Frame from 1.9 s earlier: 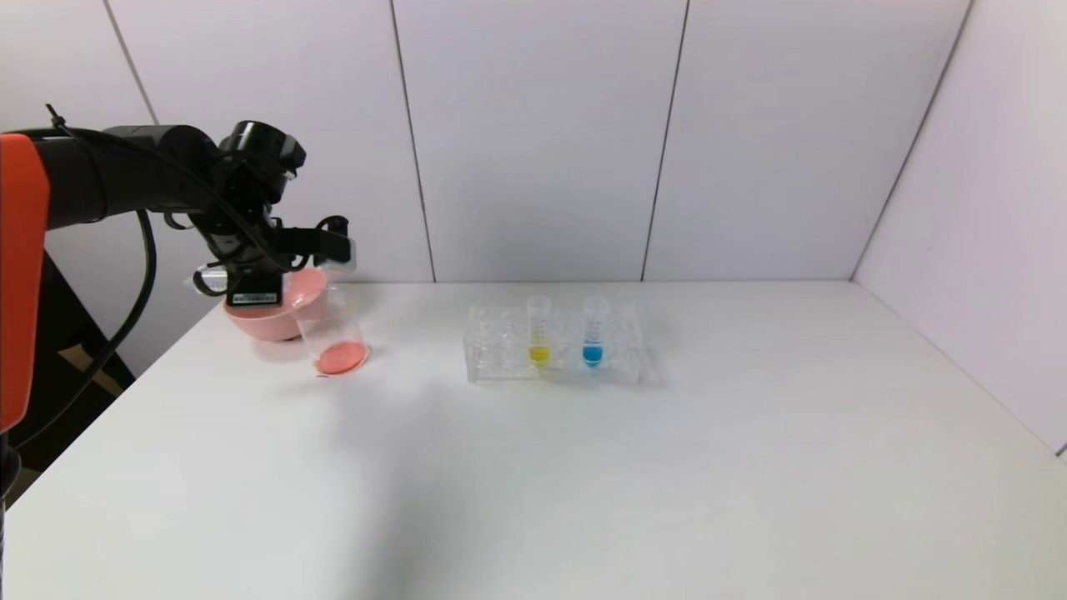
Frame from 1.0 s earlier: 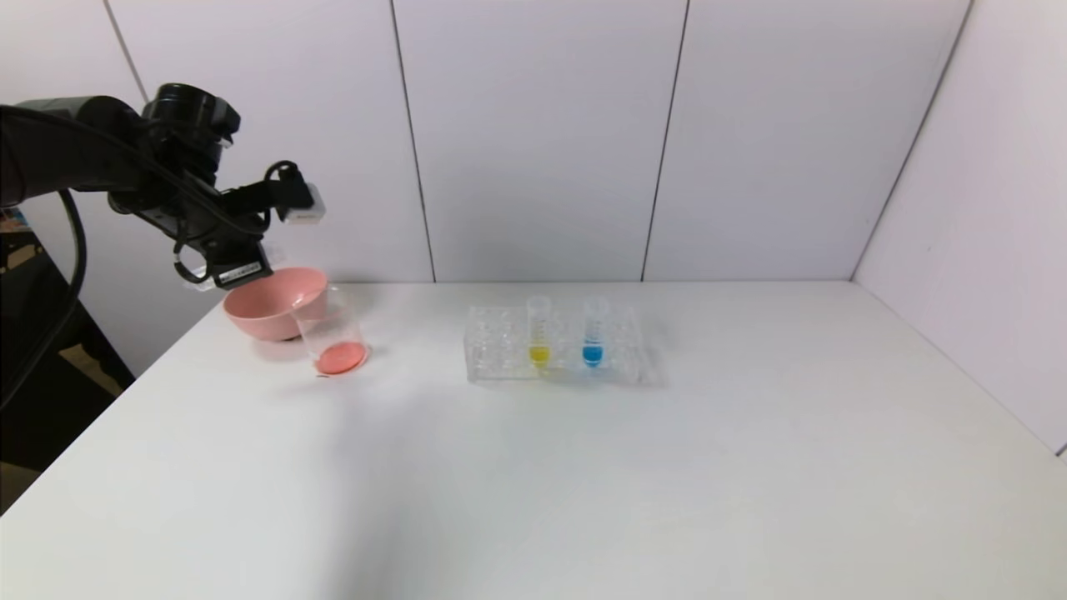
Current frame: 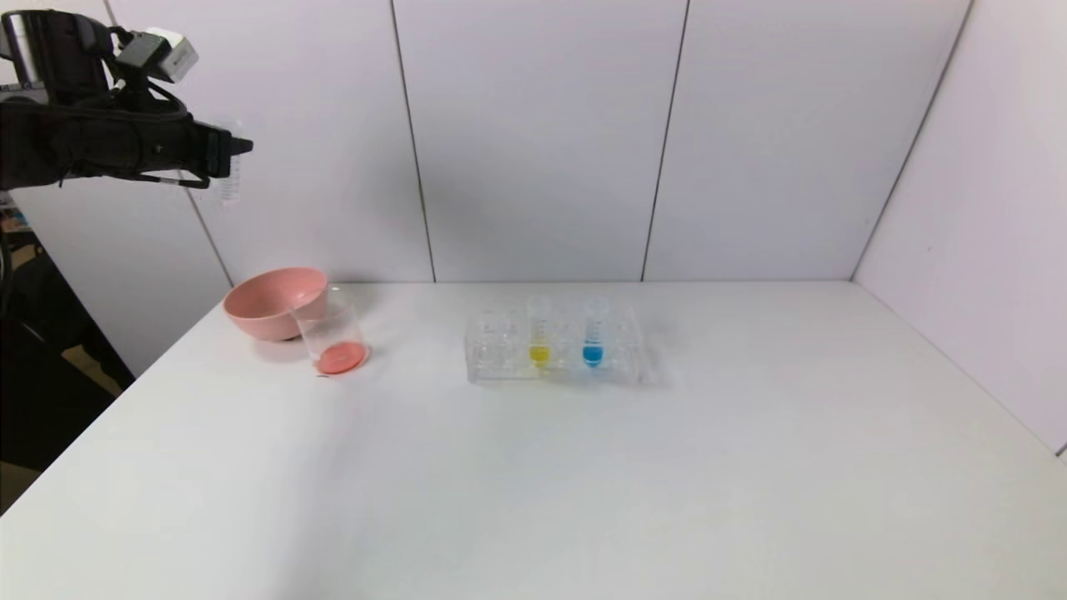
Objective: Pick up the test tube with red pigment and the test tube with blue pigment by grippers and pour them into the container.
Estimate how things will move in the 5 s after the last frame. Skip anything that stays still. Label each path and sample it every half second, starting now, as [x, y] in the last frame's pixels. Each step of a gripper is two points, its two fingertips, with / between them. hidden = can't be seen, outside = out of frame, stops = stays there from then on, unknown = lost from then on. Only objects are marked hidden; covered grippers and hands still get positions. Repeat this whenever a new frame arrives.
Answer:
empty clear test tube: [232, 162] [244, 199] [260, 244] [273, 272] [286, 278] [291, 285] stops
robot's left gripper: [228, 139]/[244, 144] [236, 180]/[251, 182] [258, 232]/[272, 233] [265, 252]/[278, 253] [256, 250]/[284, 250] [235, 238]/[294, 239] [227, 222]/[291, 222] [231, 208]/[301, 212] [253, 224]/[326, 235] [277, 248]/[351, 267] [348, 273]/[417, 302]

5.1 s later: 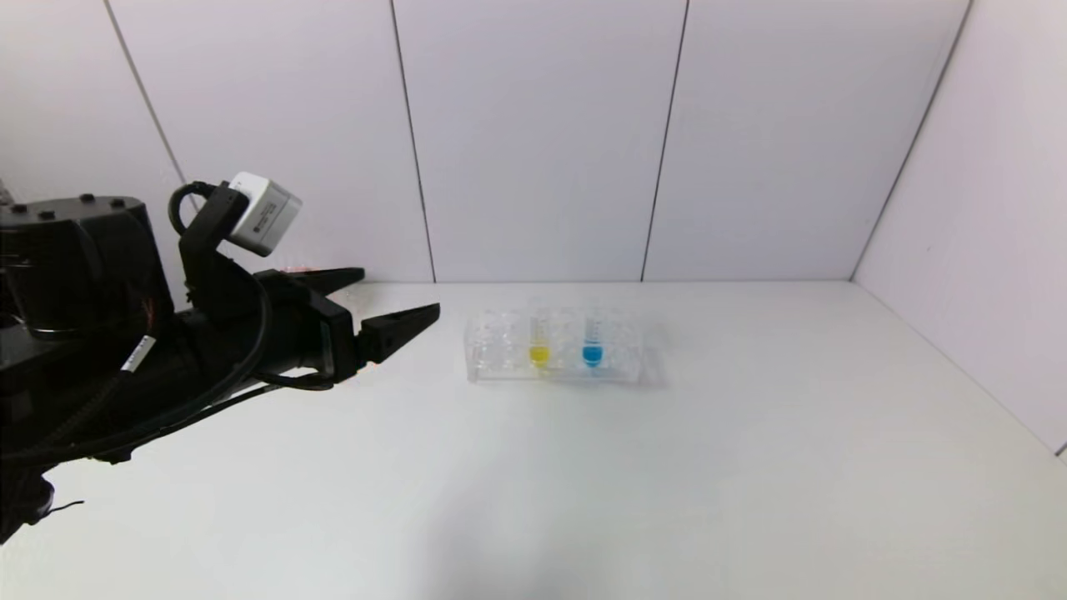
robot's left gripper: [360, 278]/[428, 308] [446, 313]/[513, 350] [499, 323]/[564, 360] [529, 328]/[590, 361] [555, 322]/[614, 350] [566, 324]/[623, 349] [572, 314]/[629, 336] stops

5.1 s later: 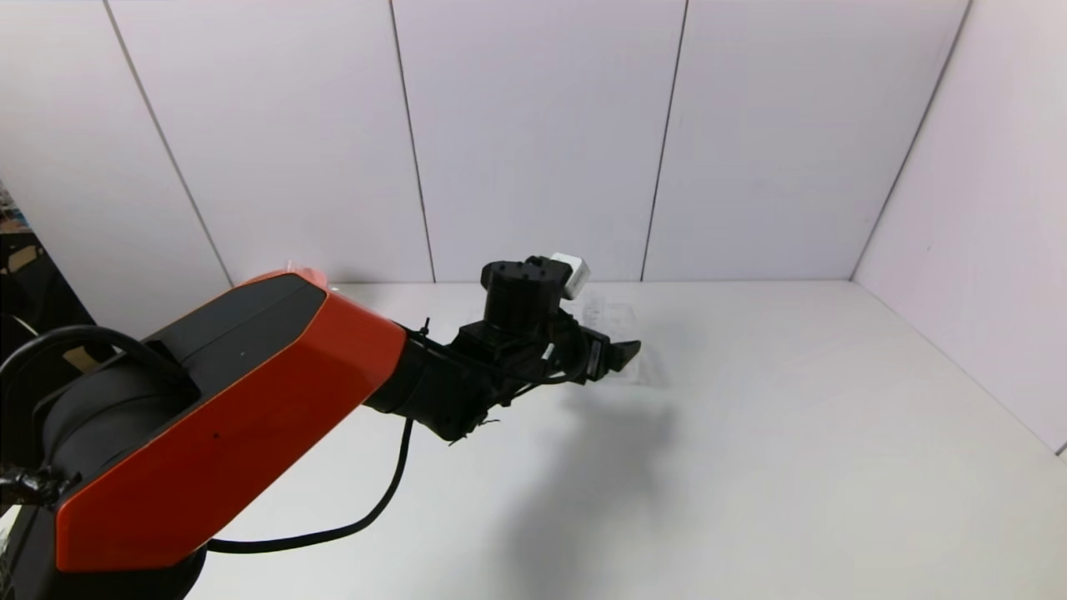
robot's left gripper: [570, 319]/[630, 341] [571, 318]/[632, 338] [575, 313]/[640, 328] [575, 303]/[641, 312] [576, 308]/[641, 315] [576, 313]/[641, 322] [575, 314]/[639, 322] [580, 318]/[622, 323] [593, 320]/[608, 322] stops

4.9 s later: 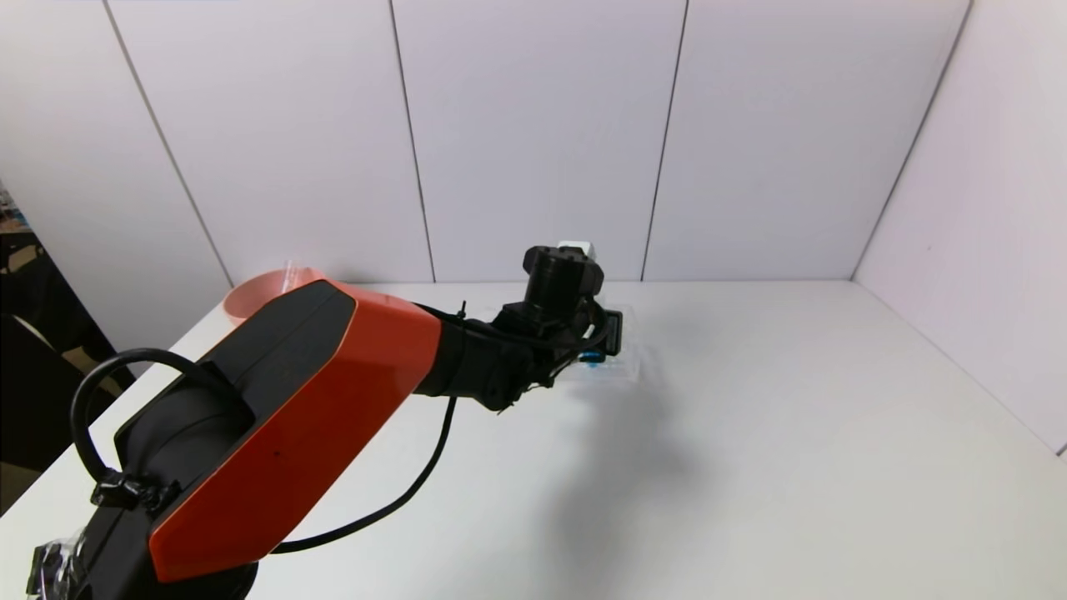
test tube with blue pigment: [594, 332] [595, 316] [605, 302] [607, 282] [595, 261] [537, 230] [451, 212] [363, 202] [290, 205] [232, 205] [190, 213]
robot's left gripper: [594, 315]/[610, 317] [599, 300]/[615, 302] [602, 281]/[619, 283] [602, 260]/[620, 262] [591, 235]/[609, 237] [535, 203]/[554, 206] [425, 190]/[444, 191] [348, 184]/[368, 184] [268, 189]/[288, 188] [211, 189]/[232, 187] [173, 201]/[194, 200]

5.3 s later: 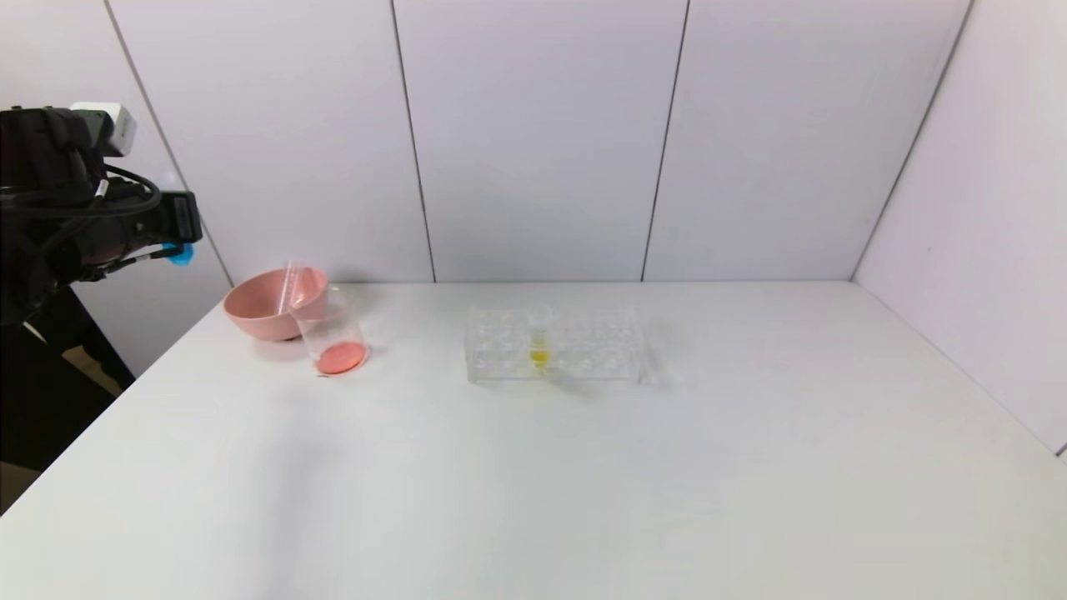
test tube with blue pigment: [170, 218] [189, 221] [208, 224] [225, 233] [221, 251] [218, 261] [218, 268] [217, 274] [218, 278] stops
robot's left gripper: [164, 203]/[186, 204] [201, 210]/[219, 213] [221, 209]/[235, 216] [233, 220]/[244, 231] [232, 241]/[239, 254] [230, 254]/[234, 268] [221, 271]/[223, 286] [232, 270]/[233, 285] [232, 271]/[232, 287] [234, 272]/[235, 288] [239, 271]/[241, 286]

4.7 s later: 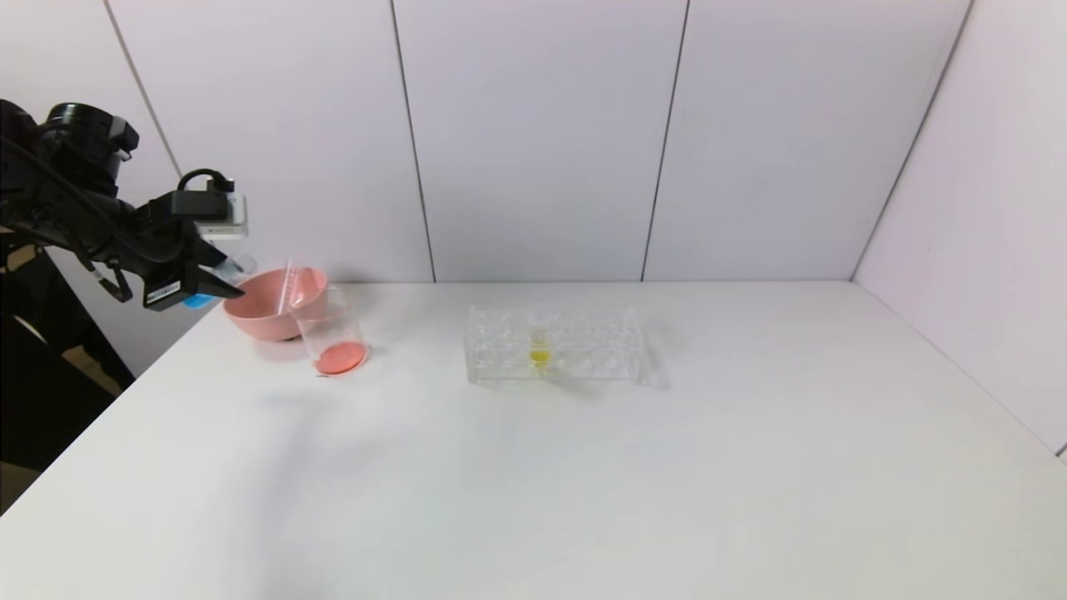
test tube with blue pigment: [220, 282] [225, 283] [231, 285] [237, 287] [243, 288] [245, 289] [247, 290] stops
robot's left gripper: [234, 273]/[236, 289] [239, 272]/[241, 287] [246, 276]/[249, 291] [253, 279]/[256, 294] [255, 282]/[257, 297] [258, 284]/[261, 299] stops

